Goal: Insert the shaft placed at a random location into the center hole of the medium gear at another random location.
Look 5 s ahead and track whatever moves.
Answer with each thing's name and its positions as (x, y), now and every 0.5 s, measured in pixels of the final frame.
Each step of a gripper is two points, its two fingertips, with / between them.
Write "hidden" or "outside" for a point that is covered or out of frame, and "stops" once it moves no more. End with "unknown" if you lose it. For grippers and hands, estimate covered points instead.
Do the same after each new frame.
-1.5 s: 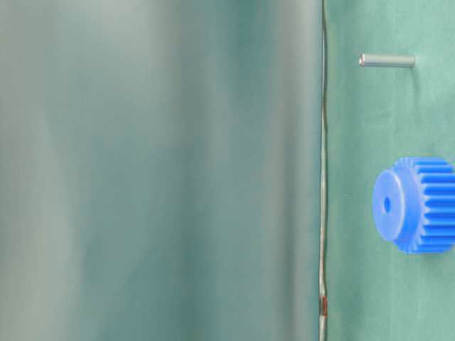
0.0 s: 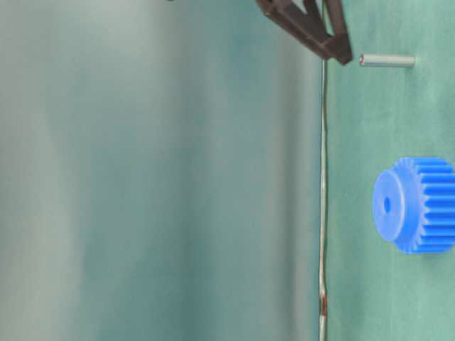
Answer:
silver metal shaft: (387, 61) (387, 61) (387, 61) (374, 63) (324, 66) (317, 112) (327, 184) (333, 208) (360, 209) (339, 205) (350, 206)
black robot gripper: (346, 63)/(327, 58) (373, 65)/(354, 60) (366, 66)/(360, 64) (352, 67)/(347, 65) (302, 70)/(298, 68) (293, 117)/(290, 114) (302, 189)/(299, 186) (306, 213)/(303, 210) (334, 217)/(330, 213) (312, 212)/(308, 208) (323, 213)/(318, 210)

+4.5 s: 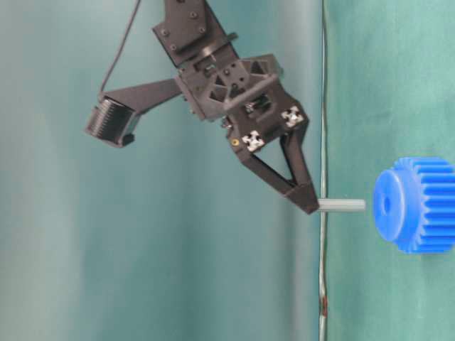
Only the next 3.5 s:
silver metal shaft: (338, 205) (350, 206) (362, 207) (354, 203) (363, 204) (372, 206) hidden hidden
black robot gripper: (311, 212)/(308, 208) (323, 213)/(318, 210) (337, 219)/(333, 214) (329, 212)/(324, 208) (338, 213)/(333, 210) (347, 215)/(342, 211) (366, 214)/(361, 210) (382, 213)/(378, 209)

